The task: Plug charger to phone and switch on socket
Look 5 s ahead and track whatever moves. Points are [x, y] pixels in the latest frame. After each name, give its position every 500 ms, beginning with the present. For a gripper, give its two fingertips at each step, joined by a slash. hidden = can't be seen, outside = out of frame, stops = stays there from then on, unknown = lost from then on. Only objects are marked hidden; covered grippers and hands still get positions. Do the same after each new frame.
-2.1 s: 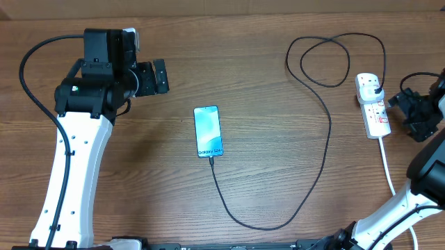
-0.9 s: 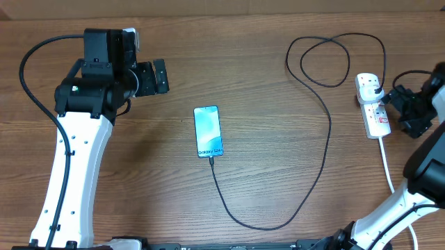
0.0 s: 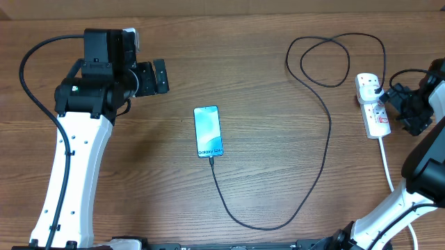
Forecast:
robot's right gripper: [382, 101]/[405, 123] [379, 103]/[403, 125] [383, 105]/[406, 129] [405, 95]/[431, 125] [360, 108]/[396, 129] [346, 139]/[383, 158] [346, 142]/[382, 160] [331, 135]/[370, 141] [321, 141]/[361, 136] [317, 138]/[356, 131] [316, 136]/[355, 129]

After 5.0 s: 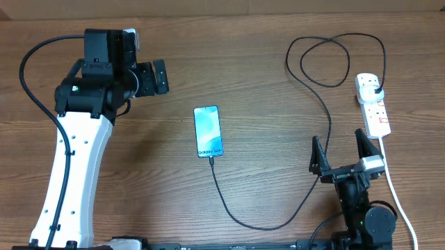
robot's left gripper: [127, 79]/[165, 74] [127, 79]/[165, 74] [127, 79]/[165, 74] [127, 79]/[165, 74] [127, 79]/[165, 74] [125, 81]/[163, 76] [122, 99]/[161, 94] [125, 131]/[162, 127] [120, 135]/[158, 134] [124, 133]/[162, 136] [112, 136]/[153, 136]
robot's right gripper: [316, 136]/[355, 129] [309, 142]/[347, 135] stops

